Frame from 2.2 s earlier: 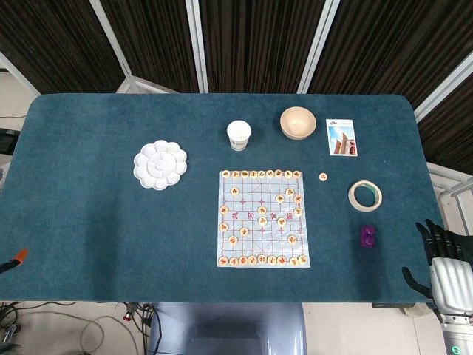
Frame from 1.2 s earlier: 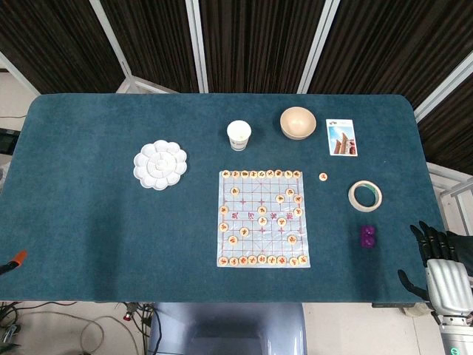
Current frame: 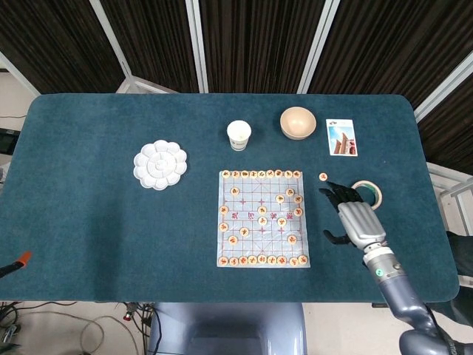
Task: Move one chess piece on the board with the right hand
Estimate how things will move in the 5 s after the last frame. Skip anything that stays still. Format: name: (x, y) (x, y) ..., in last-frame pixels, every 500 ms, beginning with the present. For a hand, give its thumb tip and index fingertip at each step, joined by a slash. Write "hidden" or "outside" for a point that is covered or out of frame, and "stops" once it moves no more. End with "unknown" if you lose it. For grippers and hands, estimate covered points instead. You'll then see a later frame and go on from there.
right robot hand: (325, 231)/(320, 190) (286, 230)/(276, 198) (269, 229)/(261, 203) (267, 231)/(260, 209) (267, 231)/(261, 212) (267, 231)/(262, 213) (266, 230)/(262, 214) (265, 229)/(262, 216) stops

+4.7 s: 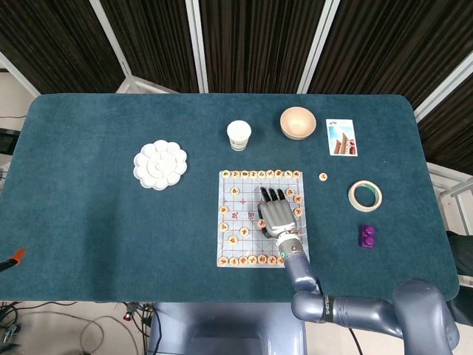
round wooden chess piece with red character: (262, 223) (261, 224) (261, 217) (262, 209) stops
right robot hand: (263, 229)/(261, 217) (262, 229)/(260, 218) (262, 222)/(261, 211) (263, 215)/(262, 204) (263, 212)/(262, 201) (262, 213)/(262, 202) (263, 214)/(262, 203) (263, 214)/(262, 203) (263, 214)/(262, 204) (263, 214)/(261, 203) (261, 213)/(257, 194)

